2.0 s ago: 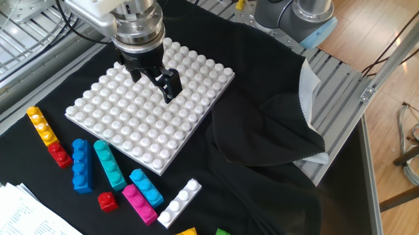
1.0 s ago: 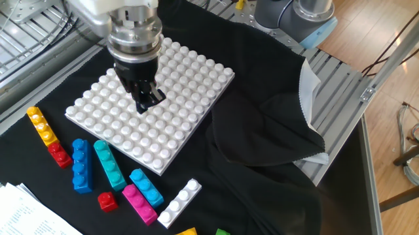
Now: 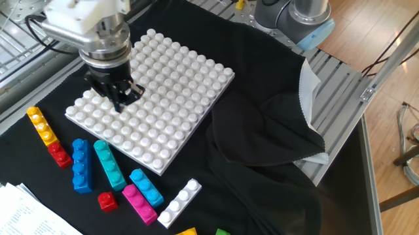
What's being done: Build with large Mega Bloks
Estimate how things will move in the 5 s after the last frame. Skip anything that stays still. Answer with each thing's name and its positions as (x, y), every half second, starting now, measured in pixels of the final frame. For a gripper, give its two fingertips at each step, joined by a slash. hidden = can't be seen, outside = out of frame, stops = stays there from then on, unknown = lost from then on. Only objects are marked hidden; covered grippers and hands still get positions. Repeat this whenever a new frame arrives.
gripper: (122, 110)/(122, 110) (116, 110)/(102, 107) (88, 105)/(50, 108) (69, 107)/(33, 109) (53, 108)/(17, 110) (46, 110)/(11, 115) (40, 110)/(5, 117) (42, 113)/(8, 120) (46, 120)/(16, 127) (49, 127)/(18, 134) (51, 131)/(20, 137)

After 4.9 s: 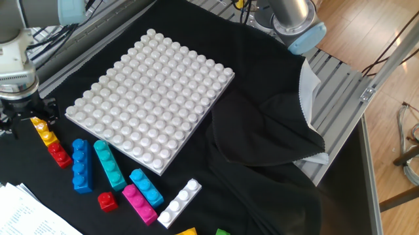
yellow four-stud block: (43, 127) (43, 127) (43, 127) (43, 127) (43, 127) (43, 127) (41, 125) (40, 122) (39, 119) (43, 110) (54, 103)
gripper: (50, 130)/(19, 137) (51, 131)/(20, 137) (53, 130)/(22, 136) (53, 129)/(23, 137) (60, 128)/(31, 138) (64, 126)/(36, 137) (63, 130)/(40, 139) (59, 133)/(47, 137) (47, 129)/(46, 129) (42, 122)/(42, 122) (51, 115)/(51, 114)

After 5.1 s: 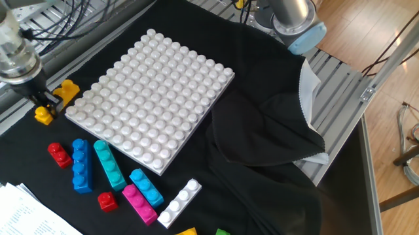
yellow four-stud block: (57, 102) (57, 103) (63, 101) (72, 100) (77, 99) (76, 95) (77, 92) (80, 93) (85, 92) stops
gripper: (52, 114)/(52, 114) (47, 116)/(47, 116) (58, 111)/(57, 111) (67, 111)/(67, 111) (74, 113)/(74, 112) (71, 107)/(71, 106) (71, 103)/(71, 103) (74, 105)/(74, 105) (81, 104)/(81, 103) (80, 101)/(80, 101) (79, 105)/(79, 104)

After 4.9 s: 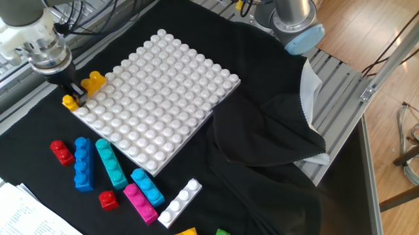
yellow four-stud block: (84, 91) (81, 90) (77, 89) (76, 89) (79, 92) (81, 92) (82, 92) (82, 93) stops
gripper: (79, 103)/(78, 103) (77, 104)/(76, 104) (73, 102)/(66, 97) (73, 103)/(67, 98) (77, 106)/(71, 101) (79, 105)/(73, 101) (83, 106)/(71, 97) (84, 107)/(70, 97) (81, 106)/(67, 97) (78, 102)/(68, 96) (76, 97)/(74, 96)

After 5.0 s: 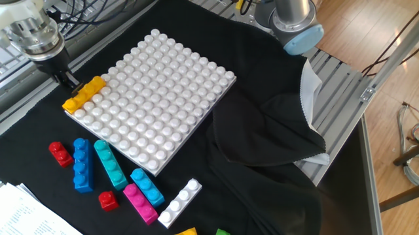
gripper: (76, 97)/(74, 96) (77, 96)/(77, 96) (79, 98)/(79, 97) (80, 97)/(79, 96) (79, 94)/(78, 94) (79, 94)/(79, 94) (80, 93)/(80, 92) (79, 99)/(62, 95) (79, 114)/(43, 119) (75, 123)/(41, 136) (74, 132)/(43, 149)

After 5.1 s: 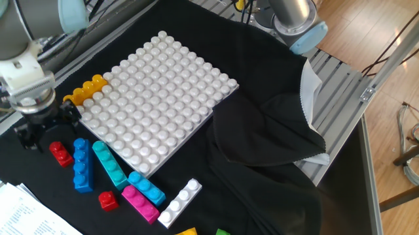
red two-stud block: (61, 154) (61, 154) (57, 143) (53, 131) (51, 120) (63, 109) (78, 107) (85, 108) (88, 110) (89, 114) (90, 114)
gripper: (75, 135)/(44, 152) (75, 145)/(50, 160) (65, 150)/(61, 152) (55, 134)/(54, 134) (56, 118)/(55, 118) (69, 108)/(69, 108) (84, 109)/(84, 108) (89, 109)/(89, 109) (93, 112)/(92, 111) (93, 116)/(93, 116) (97, 117)/(96, 116)

